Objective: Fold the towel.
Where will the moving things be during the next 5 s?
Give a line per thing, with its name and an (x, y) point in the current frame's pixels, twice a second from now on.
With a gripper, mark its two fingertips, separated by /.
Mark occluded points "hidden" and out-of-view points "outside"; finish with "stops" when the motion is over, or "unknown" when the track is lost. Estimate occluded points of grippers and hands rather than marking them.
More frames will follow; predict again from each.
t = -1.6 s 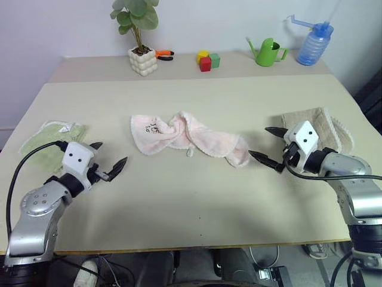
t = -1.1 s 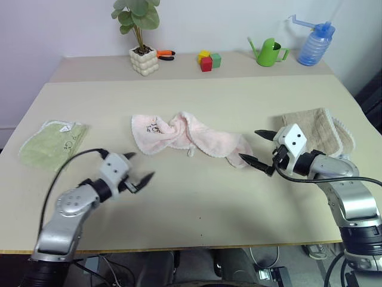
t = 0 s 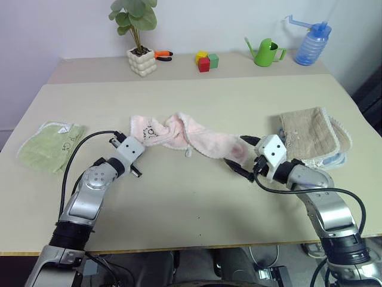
pink towel: (189, 136) (187, 136) (186, 136) (186, 135) (186, 135) (187, 134) (186, 116) (178, 103) (176, 106) (176, 89) (176, 72)
left gripper: (140, 145)/(143, 147) (136, 144)/(145, 150) (133, 143)/(146, 154) (136, 146)/(143, 152) (138, 148)/(141, 150) (136, 142)/(139, 144) (115, 89)/(118, 91) (84, 82)/(88, 85) (78, 108)/(83, 111) (73, 91)/(77, 95) (67, 75)/(72, 78)
right gripper: (223, 158)/(240, 136) (219, 162)/(231, 138) (215, 164)/(223, 139) (221, 158)/(225, 138) (224, 152)/(225, 139) (221, 144)/(221, 138) (244, 96)/(245, 91) (269, 93)/(272, 88) (270, 112)/(273, 108) (275, 93)/(277, 89) (279, 73)/(282, 69)

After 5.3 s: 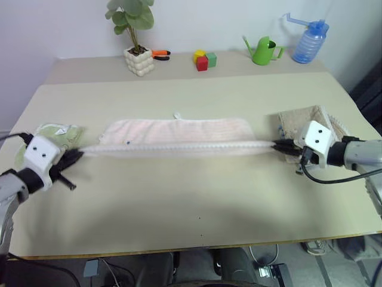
pink towel: (178, 139) (179, 144) (179, 140) (178, 138) (178, 137) (176, 137) (176, 136) (191, 135) (180, 138) (174, 139) (175, 139)
left gripper: (80, 149)/(84, 152) (84, 145)/(88, 148) (103, 130)/(107, 133) (91, 124)/(104, 128) (104, 118)/(119, 127) (166, 139)/(177, 153) (181, 148)/(190, 163) (180, 150)/(190, 165) (182, 153)/(192, 168) (181, 153)/(191, 168) (172, 150)/(184, 163)
right gripper: (272, 146)/(273, 142) (270, 139)/(272, 134) (257, 127)/(259, 123) (263, 117)/(278, 101) (251, 132)/(272, 121) (241, 147)/(246, 142) (244, 142)/(243, 136) (257, 134)/(256, 124) (218, 140)/(218, 134) (196, 141)/(202, 132) (209, 126)/(210, 123)

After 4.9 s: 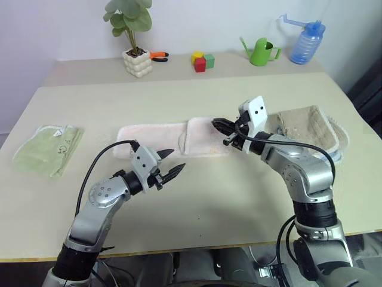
left gripper: (174, 149)/(186, 163) (164, 154)/(177, 163) (145, 152)/(150, 152) (138, 145)/(141, 139) (146, 132)/(149, 129) (154, 119)/(157, 118) (194, 151)/(197, 151) (193, 139)/(207, 149) (168, 129)/(174, 133) (163, 132)/(165, 133) (144, 130)/(157, 131)
right gripper: (212, 123)/(213, 120) (196, 138)/(198, 136) (186, 144)/(195, 123) (184, 148)/(194, 120) (188, 153)/(198, 126) (191, 158)/(202, 131) (195, 155)/(208, 129) (201, 154)/(213, 128) (192, 127)/(196, 117) (186, 132)/(188, 129) (189, 142)/(199, 128)

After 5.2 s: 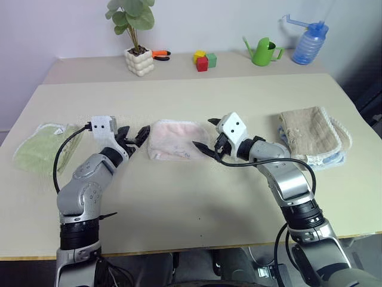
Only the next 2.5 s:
pink towel: (179, 141) (181, 141) (188, 139) (74, 95) (40, 118) (38, 135)
left gripper: (129, 126)/(149, 126) (160, 144)/(166, 138) (173, 152)/(175, 142) (67, 103)/(66, 96) (42, 131)/(40, 123) (38, 155)/(33, 145)
right gripper: (192, 141)/(208, 120) (189, 159)/(199, 131) (188, 162)/(198, 132) stops

